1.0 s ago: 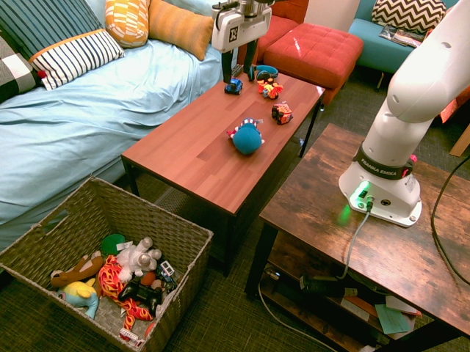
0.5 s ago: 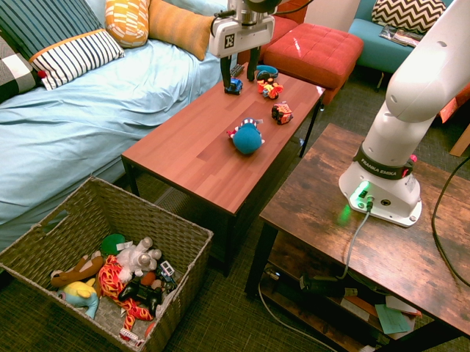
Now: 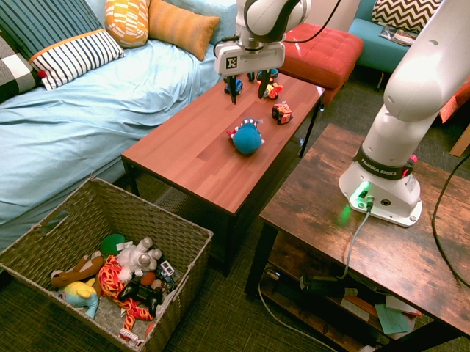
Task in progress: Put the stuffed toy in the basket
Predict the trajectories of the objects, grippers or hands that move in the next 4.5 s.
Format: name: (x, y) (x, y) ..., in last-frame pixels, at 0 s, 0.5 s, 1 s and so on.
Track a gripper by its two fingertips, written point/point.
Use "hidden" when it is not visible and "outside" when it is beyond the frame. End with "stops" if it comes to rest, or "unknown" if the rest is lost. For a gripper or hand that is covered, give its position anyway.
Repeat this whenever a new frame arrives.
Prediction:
blue Captain America plush toy: (246, 136) (246, 136) (247, 137) (249, 138) (244, 135) (229, 125) (184, 147) (153, 216) (144, 228) (142, 227)
robot gripper: (235, 104)/(261, 99) (235, 122)/(261, 119) (236, 134)/(260, 132) (238, 141)/(260, 138) (236, 137)/(252, 134) (222, 127)/(235, 121) (177, 153)/(189, 144) (145, 225)/(153, 214) (135, 237)/(143, 225) (132, 235)/(140, 223)

